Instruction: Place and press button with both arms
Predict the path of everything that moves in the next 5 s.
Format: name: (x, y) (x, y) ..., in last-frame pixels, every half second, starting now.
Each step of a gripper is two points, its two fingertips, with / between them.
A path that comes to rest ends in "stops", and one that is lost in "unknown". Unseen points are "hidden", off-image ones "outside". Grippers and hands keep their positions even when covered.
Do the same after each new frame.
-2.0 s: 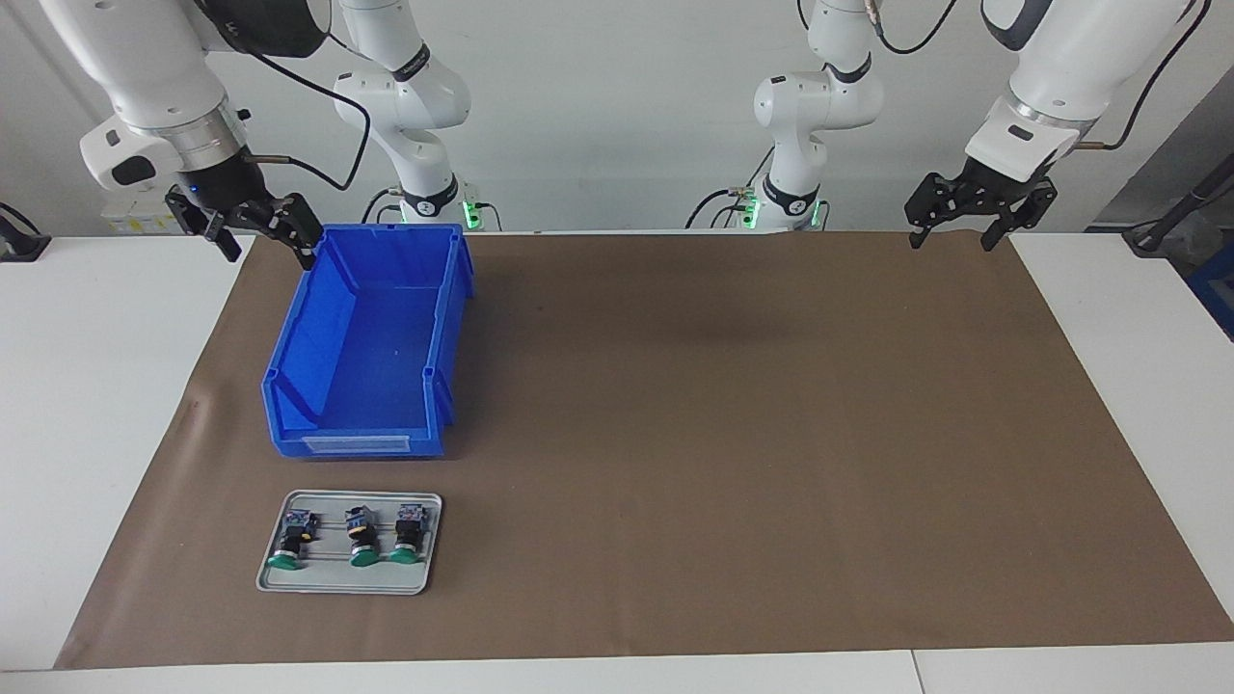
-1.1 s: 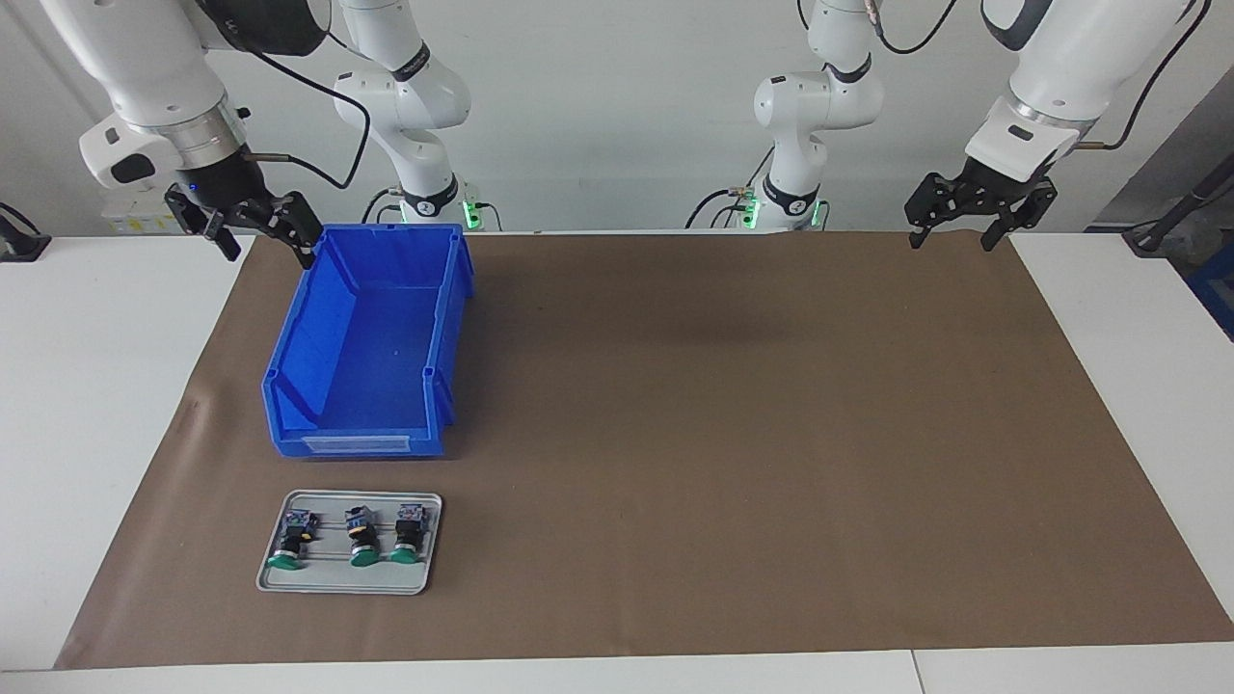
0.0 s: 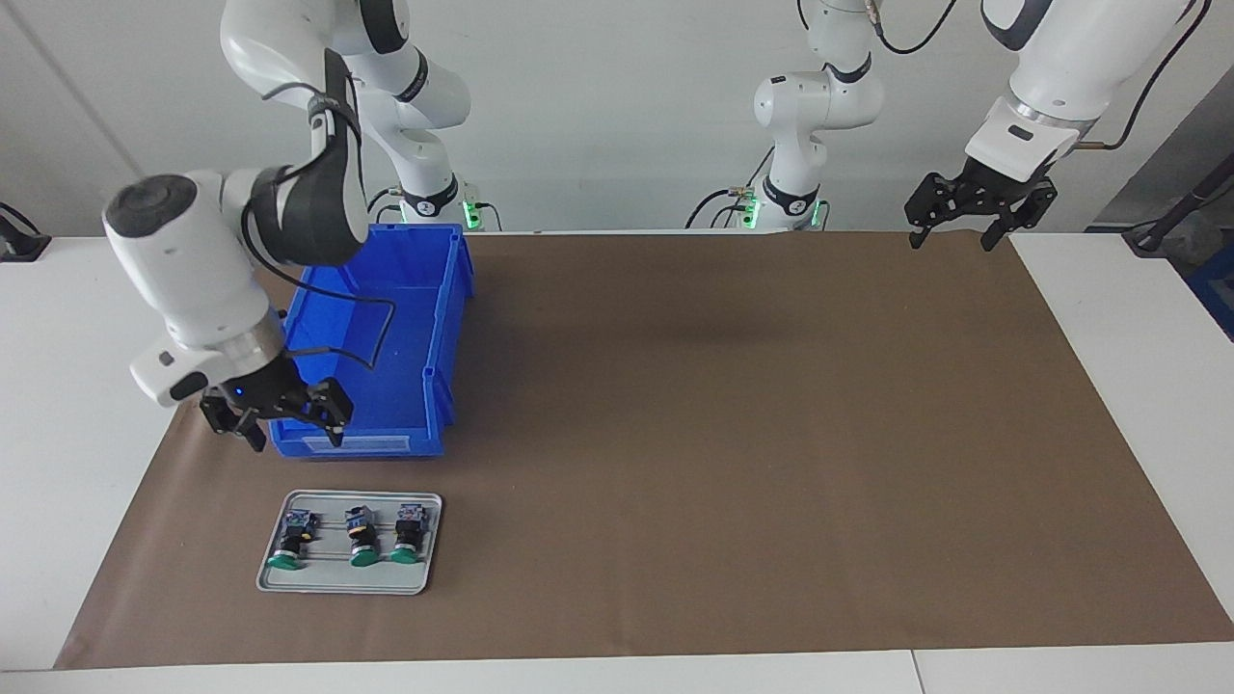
green-capped push button: (361, 536) (361, 536) (360, 537) (359, 537) (378, 526) (446, 486) (550, 429) (654, 386) (712, 379) stops
robot's right gripper: (265, 446)/(337, 442) (307, 531)/(373, 512) (322, 548)/(382, 529) (350, 544)/(375, 536) (354, 536)/(375, 532) (402, 484)/(421, 492) (562, 421)/(572, 437) (664, 377)/(669, 393) (715, 374)/(719, 388) (714, 381)/(718, 394) (712, 384)/(722, 407)

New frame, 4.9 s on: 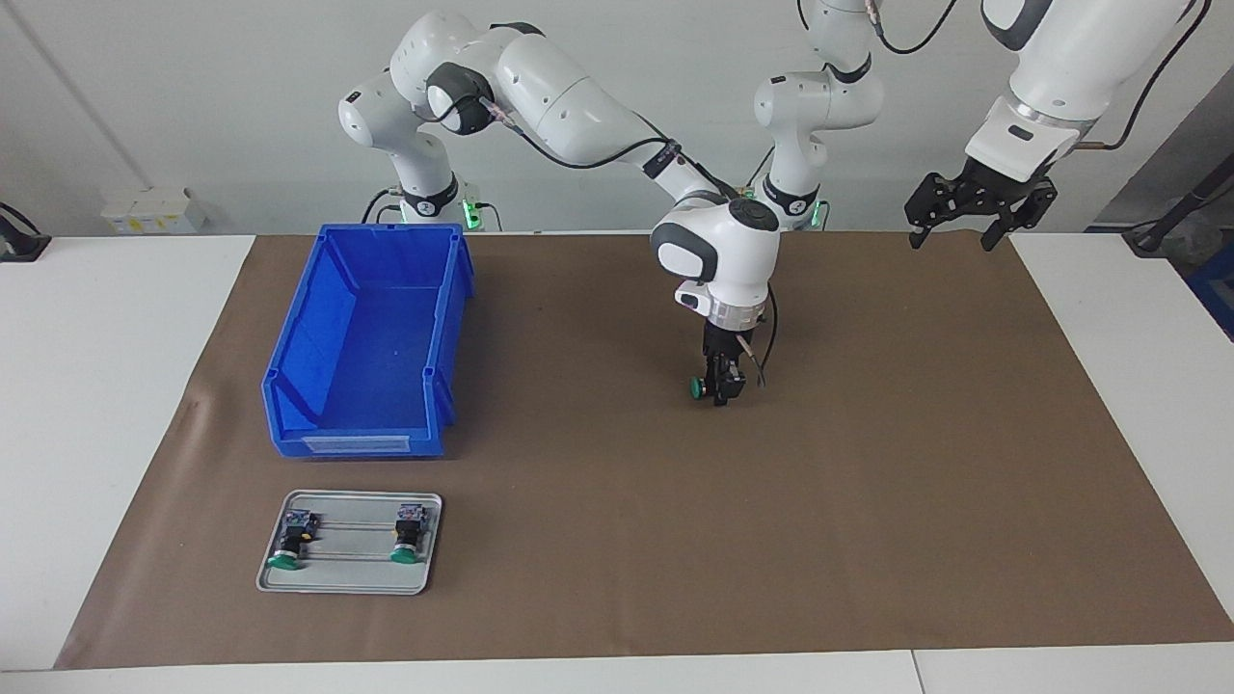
robot's left gripper: (919, 242)/(987, 243) (917, 242)/(985, 243) (894, 243)/(961, 263) (845, 259)/(891, 297) (777, 320)/(802, 361) (732, 343)/(749, 382) (696, 363)/(712, 400) (685, 374)/(701, 410) (688, 381)/(699, 406) (690, 386)/(698, 404) (709, 391)/(718, 409)
robot's right gripper: (713, 384)/(721, 405) (716, 369)/(737, 403) (625, 372)/(658, 407) (461, 367)/(506, 399) (319, 317)/(377, 342) (256, 243)/(323, 258) (259, 248)/(330, 258) (259, 249)/(330, 258) (245, 250)/(318, 257) (241, 244)/(312, 252) (249, 236)/(320, 244)

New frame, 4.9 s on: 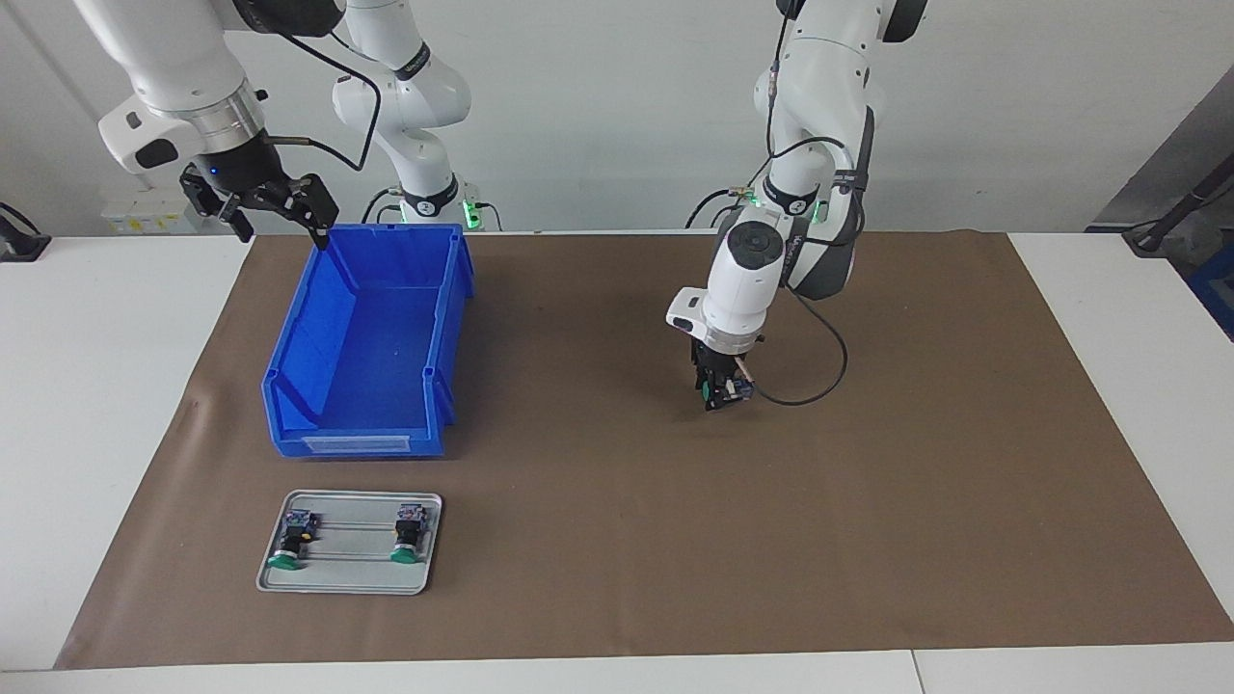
green-capped push button: (727, 389) (756, 386) (772, 381) (763, 375) (757, 373) (750, 372) (740, 374) (730, 376) stops
robot's left gripper: (703, 390)/(712, 408) (745, 389)/(757, 408) (748, 371)/(760, 391) (739, 371)/(753, 390) (732, 372)/(747, 390) (737, 364)/(753, 381) (728, 364)/(744, 381) (723, 366)/(738, 383) (721, 362)/(743, 387) (721, 360)/(750, 391) (722, 358)/(753, 387)

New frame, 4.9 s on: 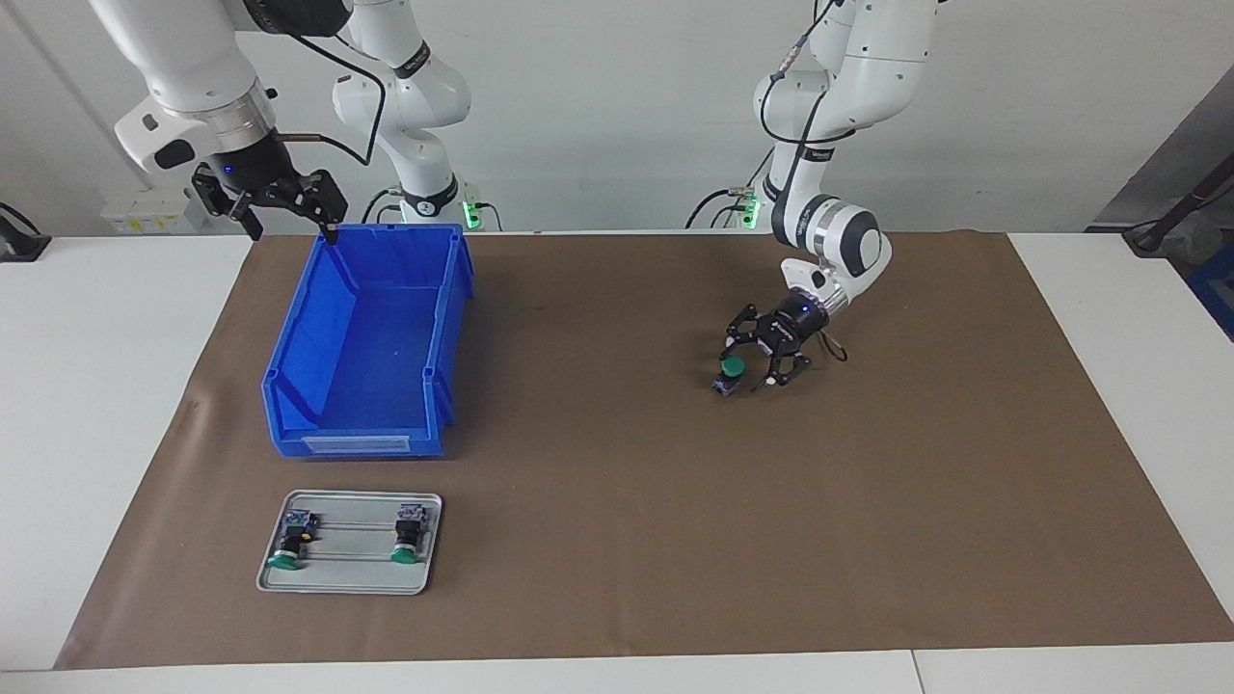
robot's left gripper: (724, 361)/(754, 391) (718, 350)/(749, 379) (731, 346)/(760, 375) (753, 347)/(781, 378) (764, 351)/(785, 374) (785, 351)/(786, 352) (772, 349)/(772, 350) (745, 354)/(746, 354) (730, 362)/(731, 362) (731, 363)/(732, 363) (752, 348)/(776, 357)

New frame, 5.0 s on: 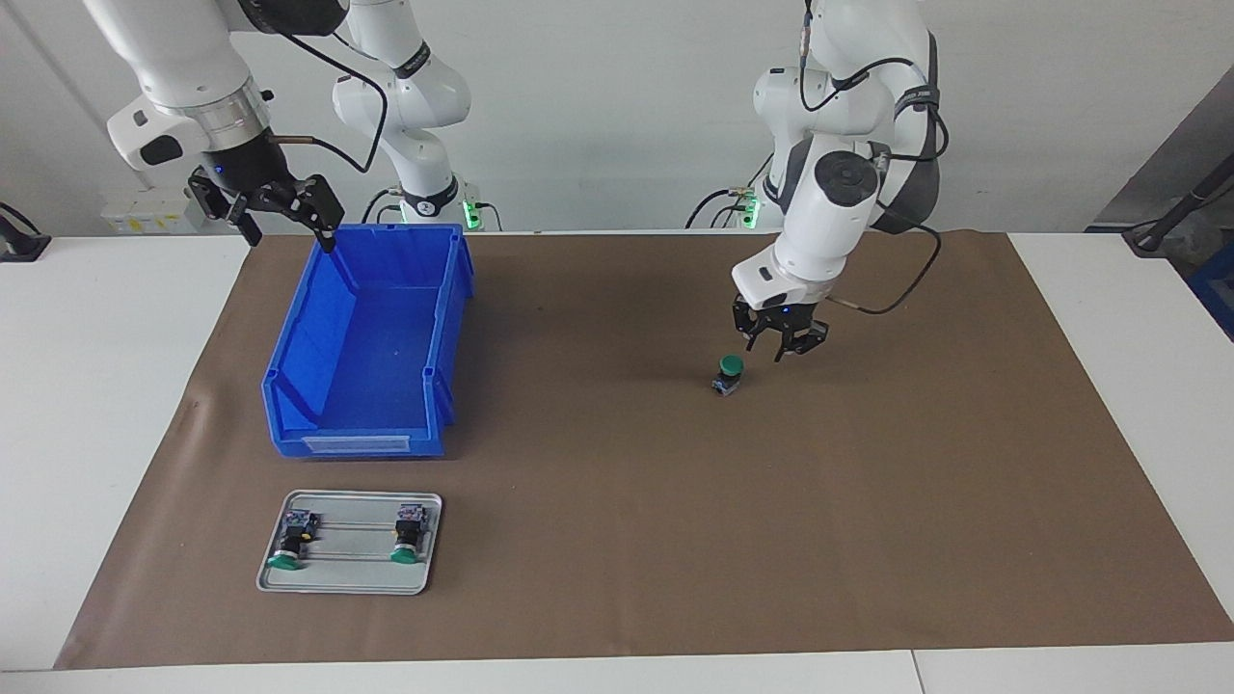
green-capped push button: (727, 374) (727, 374) (727, 374) (727, 374) (727, 374) (727, 374) (727, 374) (727, 374) (723, 375) (712, 375) (599, 365)
robot's left gripper: (755, 347)/(779, 356) (847, 309)/(907, 318) (907, 262)/(975, 269) (924, 242)/(994, 250) stops
robot's right gripper: (259, 241)/(328, 247) (341, 257)/(410, 259) (555, 329)/(615, 333) (662, 339)/(718, 341) (699, 366)/(750, 377) (704, 362)/(754, 374) (702, 363)/(750, 377) (703, 367)/(746, 379) (718, 373)/(737, 378) (710, 376)/(730, 381) (590, 357)/(614, 362)

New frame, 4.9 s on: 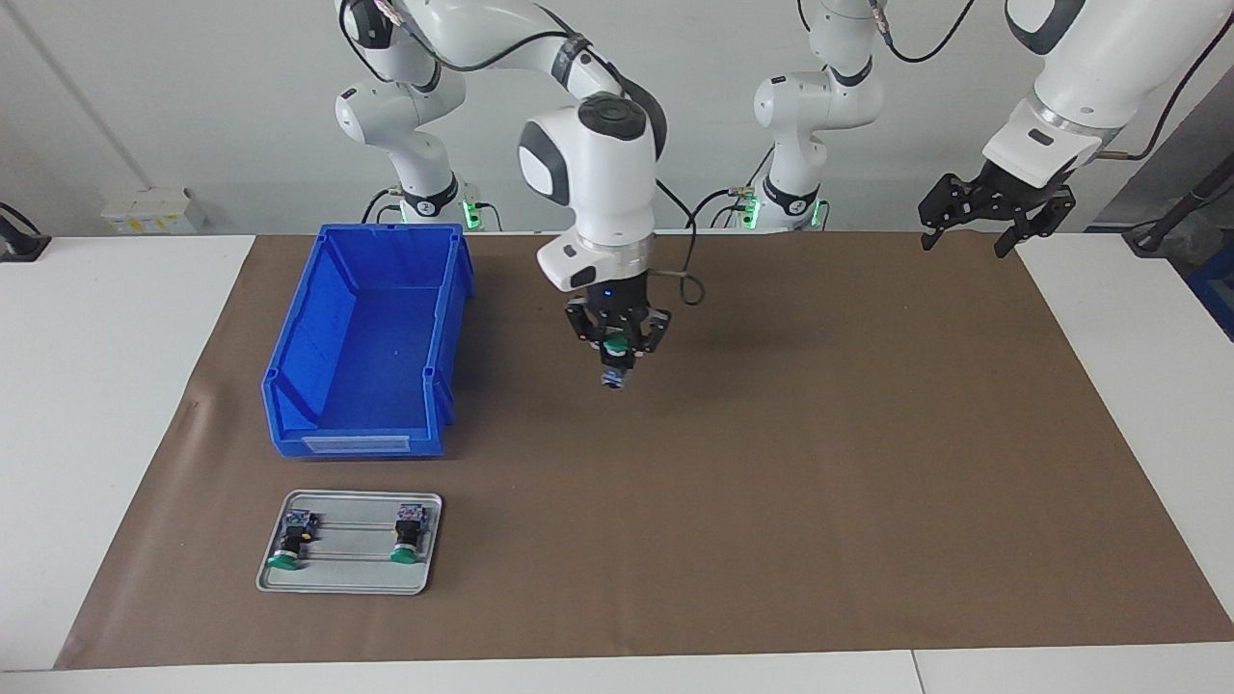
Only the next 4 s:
green-capped push button: (615, 364) (462, 369) (347, 376) (374, 391) (388, 391) stops
robot's right gripper: (611, 362)/(634, 366) (409, 334)/(435, 333) (340, 379)/(362, 377) (369, 392)/(390, 391) (370, 390)/(409, 388) (340, 372)/(397, 372) (268, 281)/(336, 285) (225, 230)/(298, 238) (240, 251)/(311, 260)

